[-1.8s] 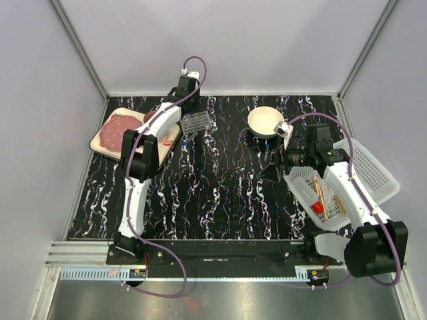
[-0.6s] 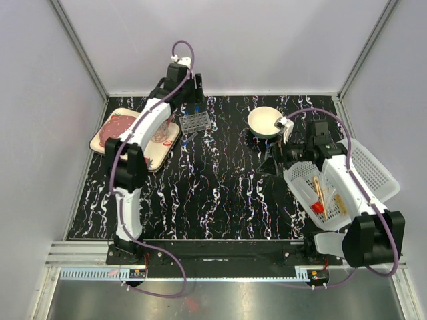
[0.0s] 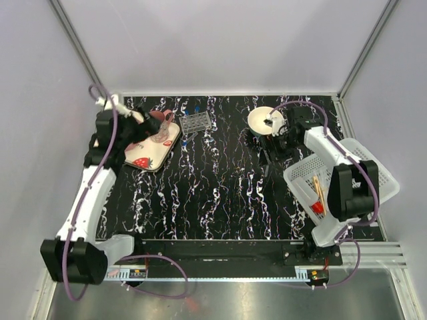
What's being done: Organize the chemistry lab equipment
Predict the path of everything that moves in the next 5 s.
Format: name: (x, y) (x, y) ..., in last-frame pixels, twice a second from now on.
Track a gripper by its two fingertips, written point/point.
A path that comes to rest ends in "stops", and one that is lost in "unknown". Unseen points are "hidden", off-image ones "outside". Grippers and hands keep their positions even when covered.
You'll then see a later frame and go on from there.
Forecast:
blue-capped test tube: (266, 155) (267, 158) (268, 159) (268, 165) (262, 170) (254, 174) (252, 177) (252, 178) hidden hidden hidden
robot's left gripper: (142, 129)/(161, 121) (154, 166)/(170, 159) (159, 170)/(173, 164) (166, 175)/(177, 168) (201, 185)/(214, 180) (232, 173)/(246, 167) (243, 176)/(251, 175) (245, 179)/(252, 178) (250, 178)/(251, 178) (222, 156)/(224, 156) (198, 117)/(200, 117)
robot's right gripper: (259, 166)/(274, 162) (266, 171)/(275, 169) (268, 172)/(272, 171) (271, 172)/(272, 172) (263, 167)/(264, 167) (253, 180)/(254, 179) (255, 185)/(256, 184) (255, 187)/(256, 186) (256, 187)/(256, 186) (256, 169)/(265, 153) (260, 176)/(271, 162)

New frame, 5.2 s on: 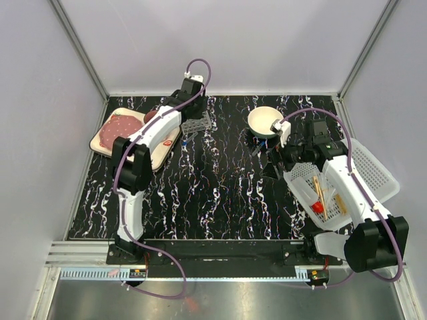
robot's left gripper: (195, 114)/(197, 114) (191, 108)/(193, 108) (191, 109)/(193, 110) (190, 112)/(192, 112) (190, 114)/(192, 114) (189, 114)/(194, 114) (184, 104)/(193, 104) (137, 126)/(160, 121) (148, 168)/(165, 161) (156, 173)/(171, 164) (162, 173)/(176, 165)
robot's right gripper: (261, 173)/(272, 160) (262, 172)/(273, 160) (262, 172)/(273, 160) (261, 171)/(272, 160) (261, 171)/(272, 160) (262, 171)/(273, 160) (262, 170)/(273, 159) (260, 160)/(273, 154) (248, 156)/(267, 153) (250, 149)/(267, 147) (253, 151)/(260, 150)

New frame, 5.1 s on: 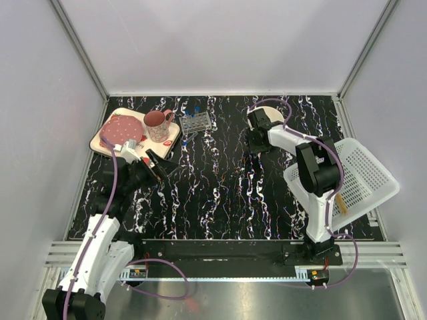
blue-capped test tube: (254, 151) (247, 158) (240, 165) (236, 168) (235, 170) (224, 165) (207, 156) hidden hidden hidden hidden
robot's left gripper: (165, 172)/(178, 164) (181, 178)/(189, 171) (212, 179)/(220, 169) (231, 169)/(237, 163) (232, 168)/(235, 166) (232, 167)/(233, 166) (190, 129)/(192, 129) (184, 115)/(186, 115) (182, 109)/(184, 109) (181, 113)/(183, 113) (181, 114)/(183, 114)
robot's right gripper: (254, 152)/(258, 151) (254, 164)/(255, 164) (242, 170)/(243, 169) (239, 174)/(239, 173) (238, 174)/(239, 173) (237, 177)/(239, 173) (250, 176)/(257, 159) (252, 187)/(259, 171) (254, 186)/(260, 170) stops

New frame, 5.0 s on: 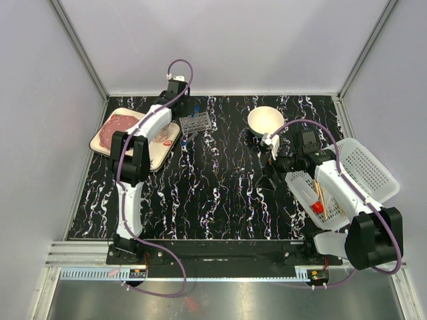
blue-capped test tube: (190, 138) (190, 138) (190, 138) (190, 138) (190, 138) (191, 139) (193, 144) (205, 167) (235, 190) (242, 189) (244, 192)
robot's left gripper: (181, 114)/(183, 113) (180, 114)/(184, 114) (174, 120)/(188, 119) (176, 133)/(193, 133) (182, 142)/(197, 144) (183, 142)/(195, 144) (189, 144)/(191, 145) (203, 172)/(205, 172) (232, 196)/(233, 196) (241, 193)/(241, 193) (242, 195)/(243, 195)
robot's right gripper: (256, 185)/(263, 169) (257, 184)/(265, 168) (260, 182)/(269, 167) (264, 176)/(273, 161) (262, 175)/(271, 163) (261, 175)/(271, 164) (261, 176)/(269, 165) (266, 190)/(268, 171) (261, 206)/(252, 183) (260, 207)/(249, 186) (258, 202)/(247, 179)

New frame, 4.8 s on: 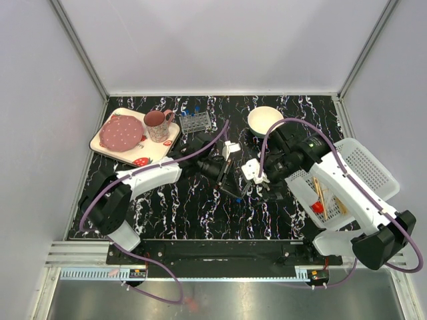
blue-capped test tube: (244, 193) (244, 192) (244, 191) (245, 190) (245, 189) (245, 179) (245, 173) (242, 166) (222, 160) hidden hidden
robot's left gripper: (241, 197)/(242, 197) (242, 196)/(243, 196) (244, 197)/(245, 197) (244, 195)/(246, 194) (238, 175)/(248, 173) (233, 168)/(244, 167) (239, 163)/(245, 161) (246, 161)/(247, 161) (206, 146)/(208, 145) (188, 116)/(190, 115) (188, 108)/(189, 108)
robot's right gripper: (257, 203)/(246, 181) (258, 199)/(248, 177) (255, 199)/(248, 185) (254, 194)/(253, 192) (251, 195)/(250, 193) (248, 184)/(247, 183) (247, 181)/(247, 180) (247, 180)/(247, 179) (257, 178)/(260, 167) (260, 184)/(265, 169) (262, 185)/(267, 170)

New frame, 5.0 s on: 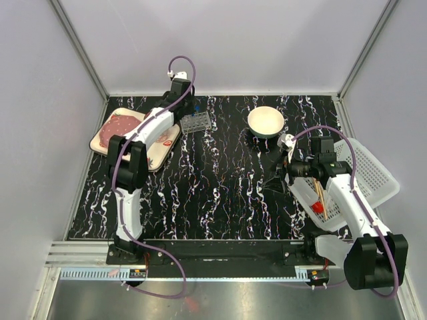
robot's left gripper: (187, 108)/(189, 108) (184, 111)/(186, 111) (184, 110)/(186, 110) (184, 109)/(186, 108) (186, 109)/(187, 109) (187, 110)/(189, 110) (186, 113)/(188, 112) (186, 112)/(188, 112) (181, 117)/(191, 116) (176, 106)/(192, 105) (153, 106)/(175, 102)
robot's right gripper: (262, 185)/(268, 170) (263, 184)/(269, 169) (263, 184)/(269, 169) (263, 183)/(269, 169) (263, 183)/(270, 169) (264, 183)/(270, 169) (264, 183)/(271, 169) (265, 182)/(271, 169) (265, 182)/(271, 168) (265, 182)/(271, 168) (268, 180)/(276, 166)

